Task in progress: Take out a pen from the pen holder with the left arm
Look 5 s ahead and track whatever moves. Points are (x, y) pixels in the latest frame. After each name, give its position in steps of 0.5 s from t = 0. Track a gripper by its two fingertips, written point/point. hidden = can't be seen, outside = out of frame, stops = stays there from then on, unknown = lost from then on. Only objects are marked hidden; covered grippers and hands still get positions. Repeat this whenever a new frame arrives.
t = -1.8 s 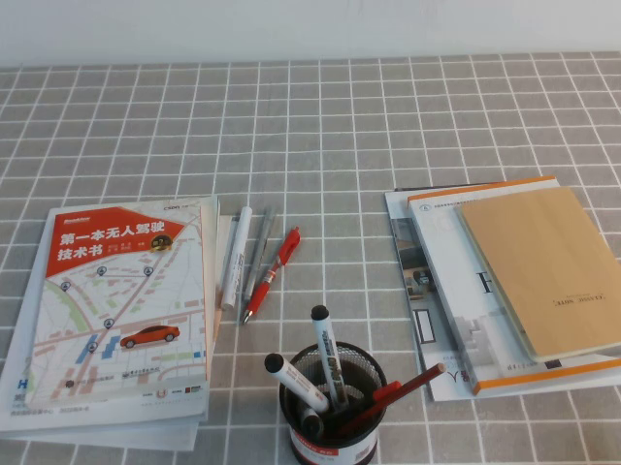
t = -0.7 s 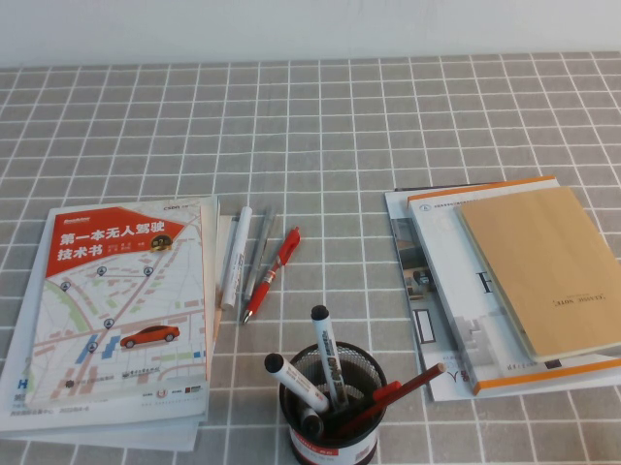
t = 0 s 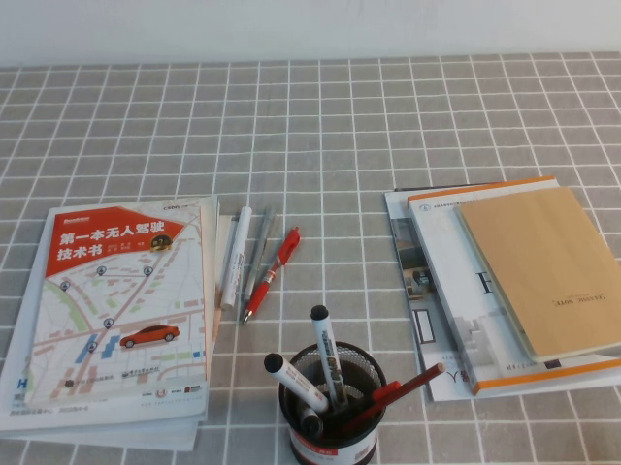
white marker with black cap: (310, 393) (310, 393) (310, 393) (310, 393) (310, 393) (310, 393) (310, 393) (310, 393) (310, 393) (320, 370) (316, 331)
white marker with black cap: (331, 365) (331, 365) (331, 365) (331, 365) (331, 365) (331, 365) (331, 365) (331, 365) (331, 365) (324, 385) (317, 398)
black robot gripper: outside outside outside (225, 337)/(255, 389) (242, 339)/(271, 402) (251, 355)/(280, 407) (262, 387)/(287, 434) (261, 342)/(286, 388) (283, 340)/(303, 379) (296, 316)/(311, 345) (298, 276)/(309, 298)

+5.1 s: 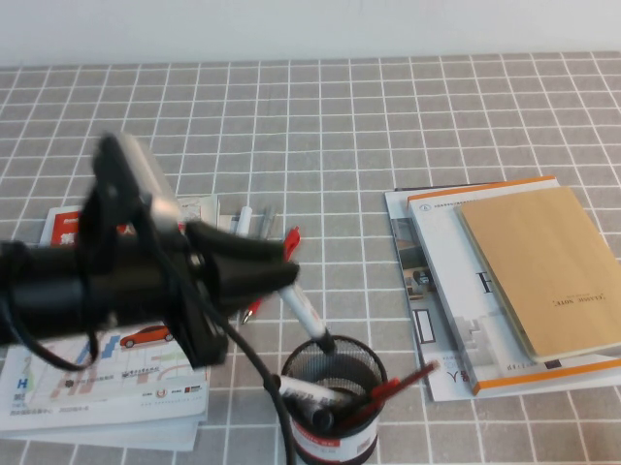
white marker with black cap: (300, 305) (245, 187) (199, 212) (245, 235) (269, 242) (282, 242) (295, 242) (296, 247) (294, 259) (292, 261) (290, 264)
dark red pencil: (382, 398) (387, 385) stops
black robot gripper: (288, 250)/(298, 272) (221, 91)/(239, 116) (188, 123)/(202, 143) (248, 167)/(254, 183) (282, 181)/(283, 197) (301, 181)/(299, 198) (319, 183)/(316, 199) (325, 192)/(322, 208) (327, 206)/(323, 221) (326, 211)/(321, 226) (324, 216)/(320, 232)

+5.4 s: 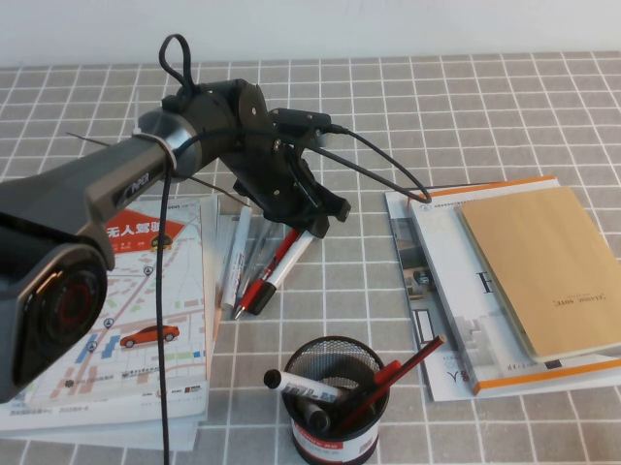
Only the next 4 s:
black robot gripper: (323, 220)/(318, 235) (334, 183)/(322, 205) (284, 106)/(271, 123) (213, 167)/(199, 192) (169, 225)/(155, 258) outside outside outside outside

